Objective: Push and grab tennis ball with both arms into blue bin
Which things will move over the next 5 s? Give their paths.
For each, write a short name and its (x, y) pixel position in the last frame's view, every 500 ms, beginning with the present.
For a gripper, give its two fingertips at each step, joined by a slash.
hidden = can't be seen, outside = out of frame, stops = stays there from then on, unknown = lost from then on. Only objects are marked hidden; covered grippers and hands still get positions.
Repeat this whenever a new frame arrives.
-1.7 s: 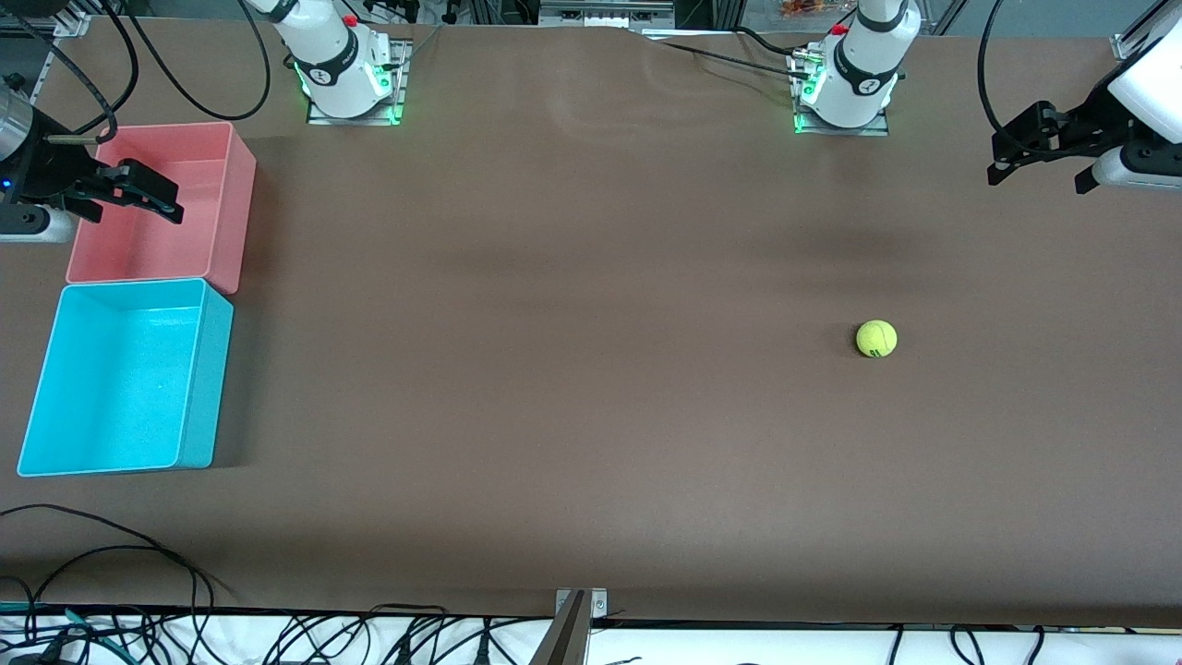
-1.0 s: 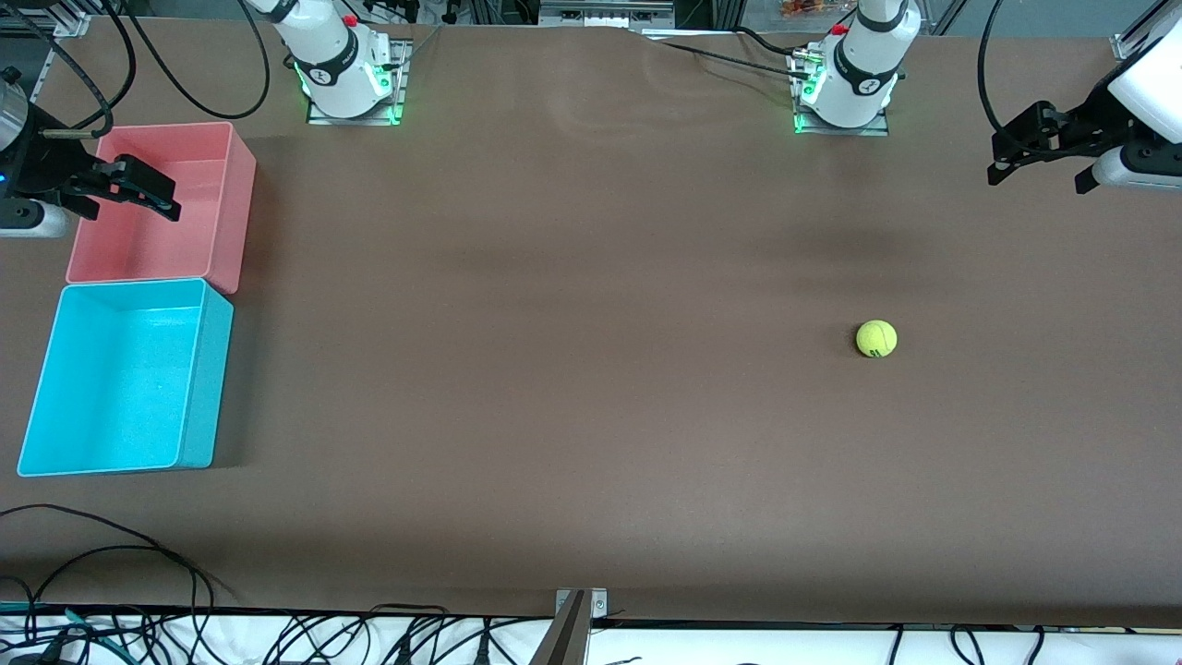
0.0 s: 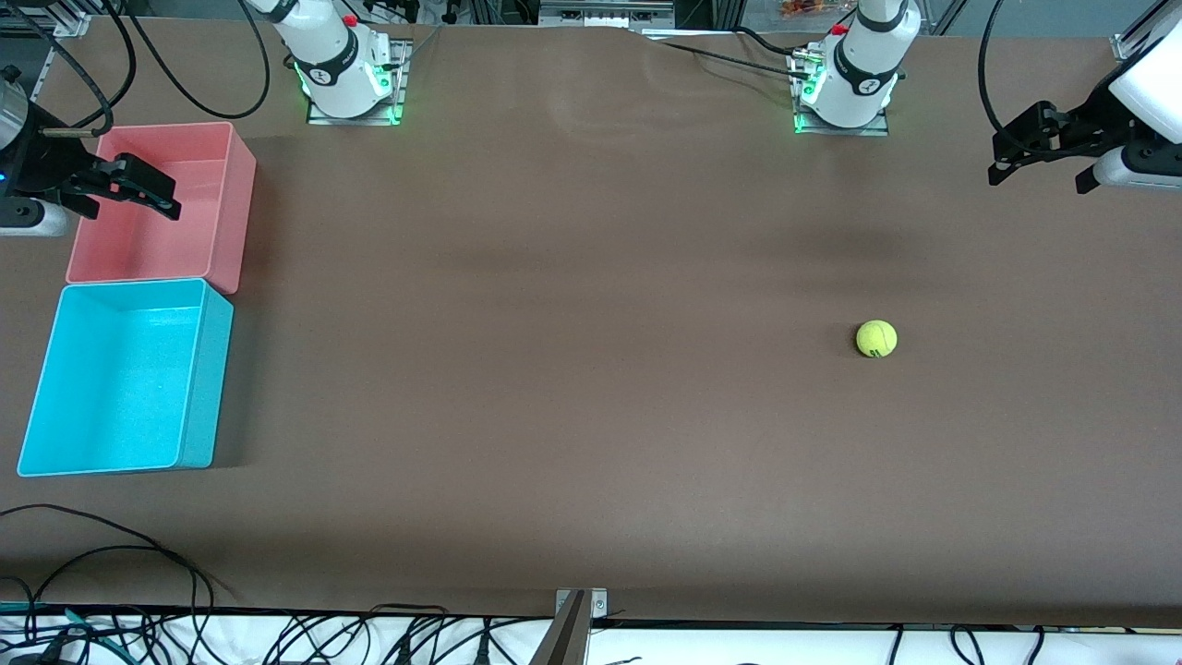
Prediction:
robot's right gripper: (98, 212)/(173, 212) (100, 209)/(175, 210) (102, 205)/(176, 206) (127, 203)/(203, 200) (133, 202)/(208, 198) (133, 202)/(209, 198) (143, 196)/(218, 191) (136, 182)/(212, 175) (136, 175)/(212, 168) (137, 177)/(213, 170) (149, 179)/(224, 170)

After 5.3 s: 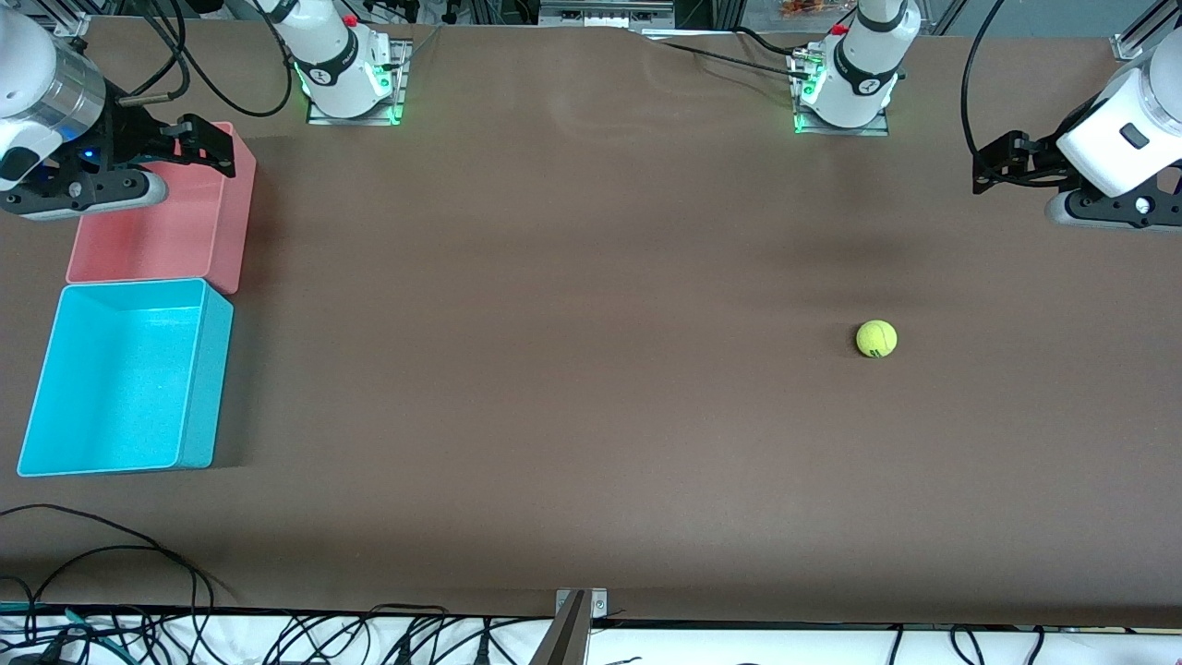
robot's left gripper: (980, 184)/(1058, 191) (982, 185)/(1060, 191) (1020, 218)/(1097, 219) (1009, 223)/(1087, 226) (1000, 223)/(1077, 226) (997, 209)/(1074, 212) stops

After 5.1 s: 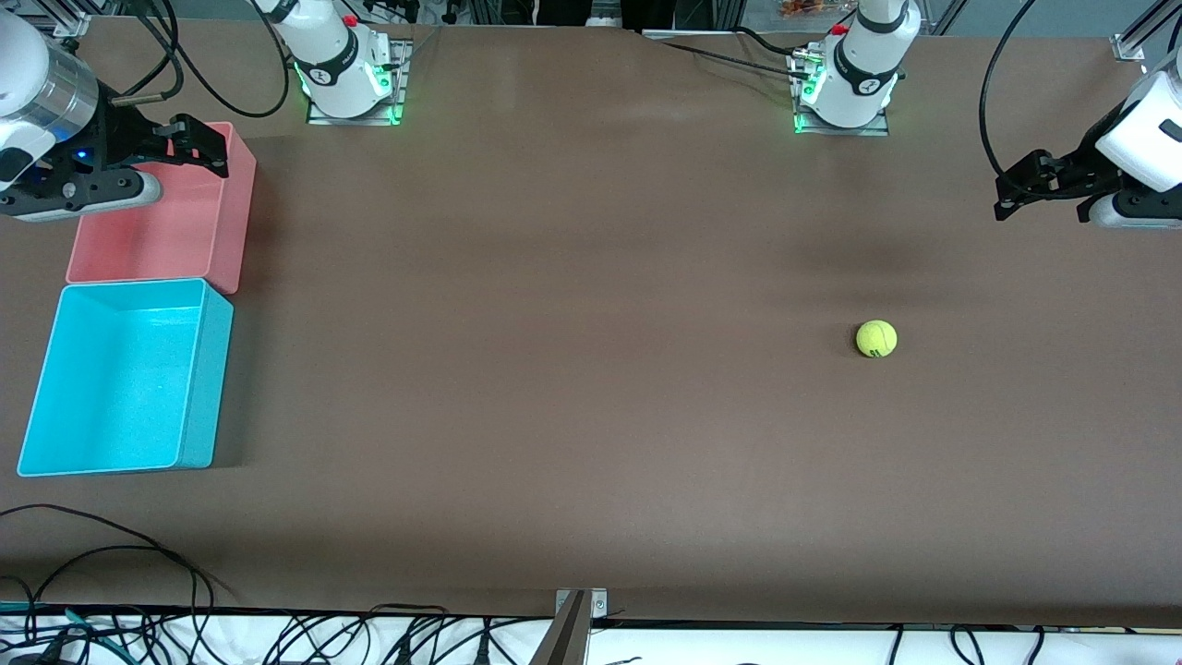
robot's left gripper: (1001, 212)/(1076, 214) (1000, 212)/(1075, 214) (999, 212)/(1075, 214) (999, 212)/(1075, 214) (998, 213)/(1073, 215) (962, 263)/(1030, 266) (938, 274)/(999, 276) (907, 306)/(963, 308) (883, 310)/(933, 312) (892, 311)/(905, 312) (910, 312)/(911, 313)

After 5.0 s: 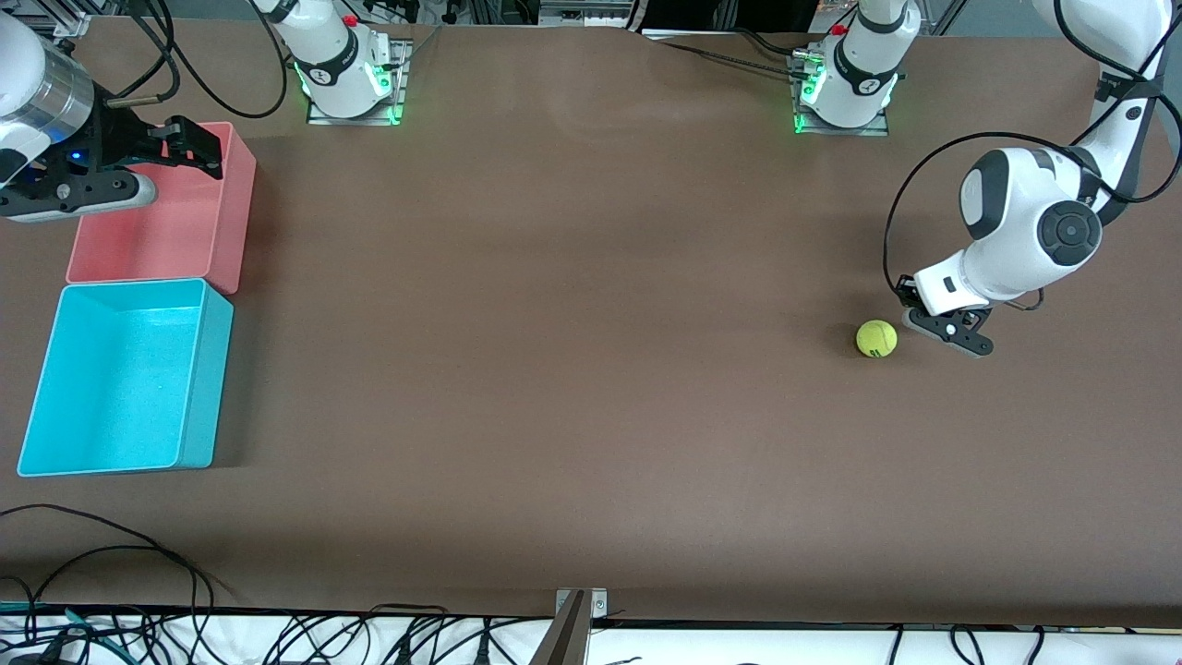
yellow tennis ball: (875, 338) (875, 338) (875, 338) (875, 338) (875, 338) (791, 357) (682, 381) (551, 407) (428, 431) (334, 456) (268, 485)
robot's left gripper: (909, 312)/(910, 313) (919, 326)/(919, 326) (912, 332)/(912, 333) (907, 331)/(907, 331) (903, 332)/(903, 333) (853, 345)/(853, 346) (793, 347)/(793, 348) (815, 347)/(816, 350) (854, 330)/(871, 358) (883, 314)/(918, 359) (888, 314)/(923, 359)
robot's right gripper: (138, 183)/(215, 171) (138, 183)/(215, 171) (139, 183)/(216, 171) (144, 185)/(220, 173) (144, 185)/(220, 173) (143, 185)/(219, 173) (142, 185)/(218, 174) (172, 222)/(242, 211) (184, 247)/(253, 235) stops

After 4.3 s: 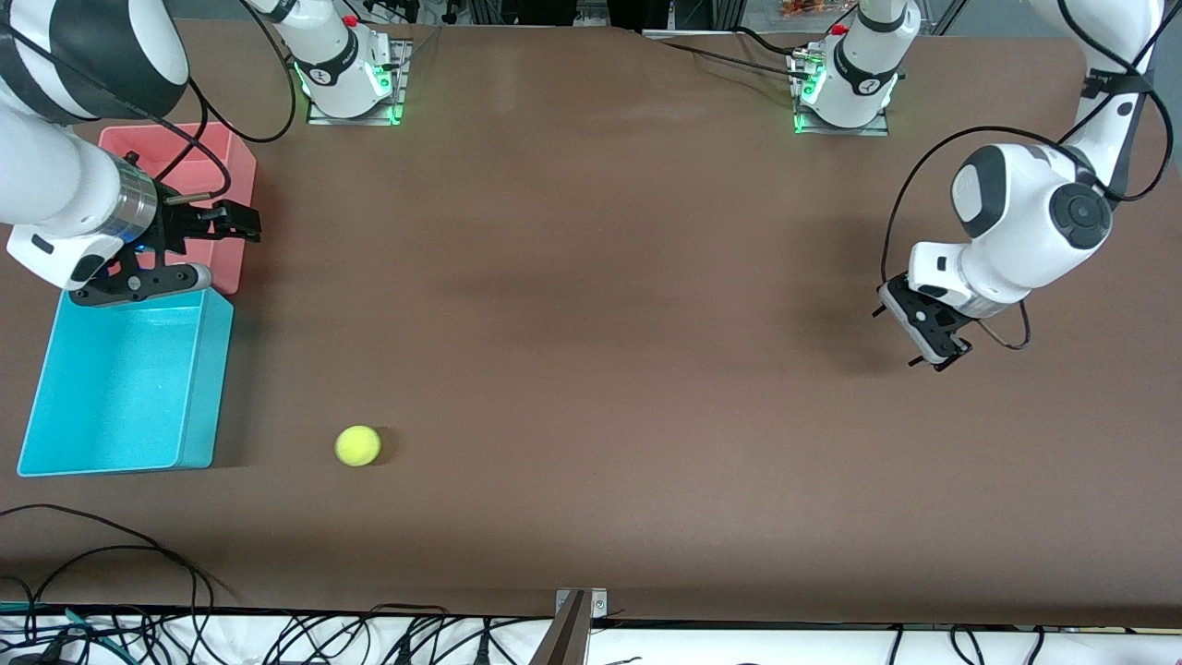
yellow tennis ball: (358, 445) (292, 475) (225, 504) (189, 527) (195, 540) (200, 550) stops
robot's left gripper: (878, 316)/(911, 360) (886, 314)/(921, 359) (888, 314)/(924, 359) (888, 314)/(924, 359) (889, 314)/(924, 359) (889, 314)/(925, 359) (889, 314)/(925, 359) (915, 303)/(957, 347) (963, 253)/(1018, 296) (984, 215)/(1051, 253) (972, 213)/(1040, 249)
robot's right gripper: (185, 247)/(253, 235) (190, 250)/(257, 238) (192, 250)/(259, 238) (187, 253)/(255, 242) (190, 315)/(256, 304) (181, 373)/(248, 363) (201, 468)/(266, 452) (196, 519)/(259, 505) (167, 539)/(232, 521) (166, 556)/(231, 537) (175, 563)/(239, 544)

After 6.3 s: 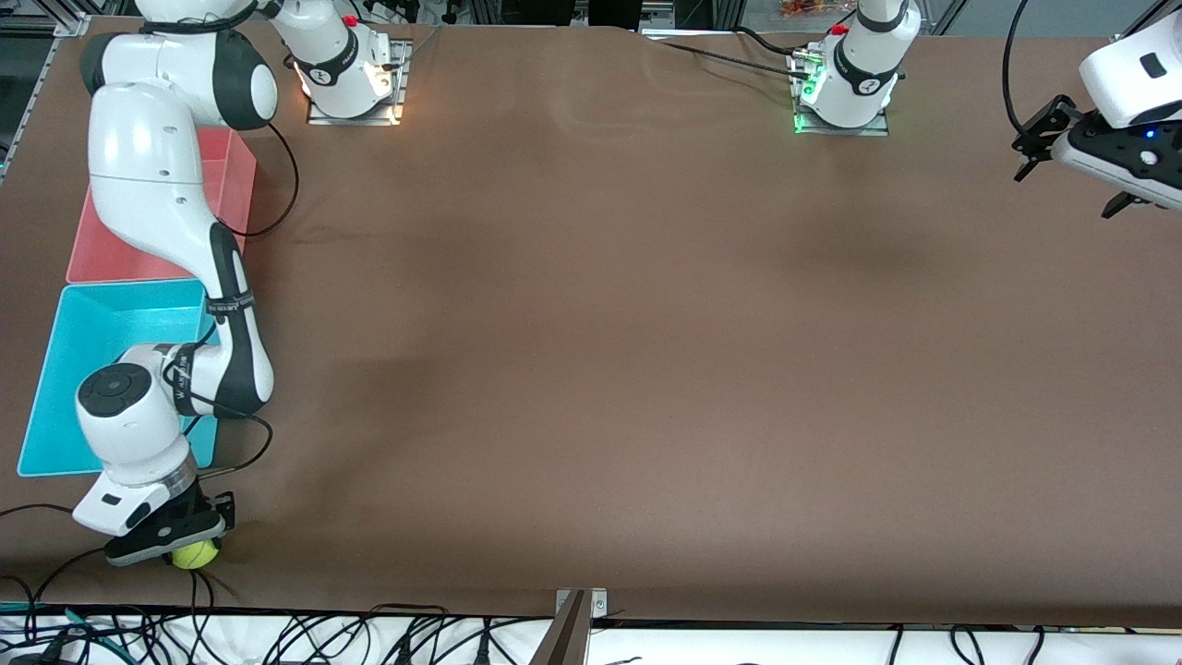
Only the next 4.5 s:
yellow tennis ball: (192, 547) (172, 498) (152, 450) (134, 401) (143, 346) (152, 331) (171, 332) stops
robot's left gripper: (1024, 176)/(1104, 209) (1025, 164)/(1111, 181) (1032, 159)/(1114, 166) stops
robot's right gripper: (174, 560)/(216, 547) (170, 543)/(214, 528) (143, 475)/(188, 461) (116, 414)/(158, 405) (122, 357)/(158, 350) (134, 341)/(169, 334) (121, 345)/(174, 334) (78, 329)/(139, 319) (34, 312)/(102, 302) outside/(61, 242)

